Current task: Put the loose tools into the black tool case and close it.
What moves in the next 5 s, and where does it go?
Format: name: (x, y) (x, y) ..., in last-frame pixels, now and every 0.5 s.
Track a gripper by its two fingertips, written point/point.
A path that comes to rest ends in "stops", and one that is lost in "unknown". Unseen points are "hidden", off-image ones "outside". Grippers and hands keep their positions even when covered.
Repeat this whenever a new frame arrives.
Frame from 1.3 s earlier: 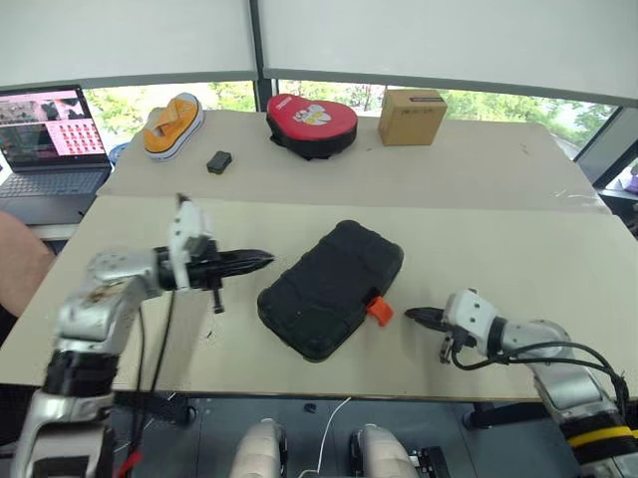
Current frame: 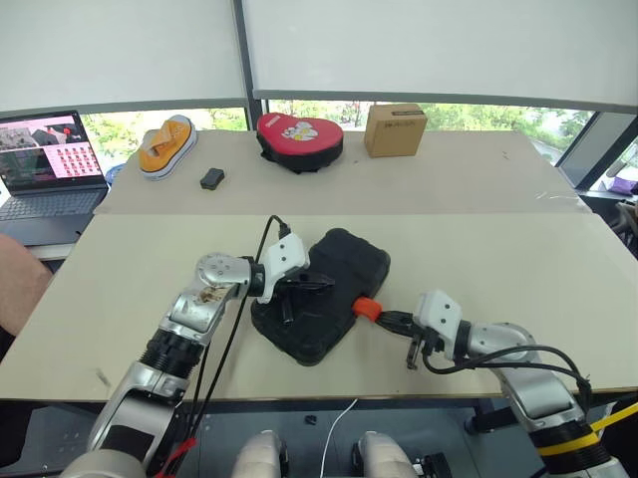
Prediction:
orange tool case latch: (367, 308) (366, 309) (365, 309) (366, 310) (364, 315) (359, 314) (358, 316) (359, 317) (360, 313) (357, 310) (350, 304)
right gripper: (373, 316)/(373, 320) (374, 318)/(374, 321) (375, 316)/(375, 319) (379, 316)/(379, 319) (371, 316)/(371, 319) (364, 317)/(364, 320) (368, 322)/(368, 325) (366, 330)/(366, 333) (357, 323)/(357, 326) (359, 317)/(359, 320) (352, 309)/(352, 312)

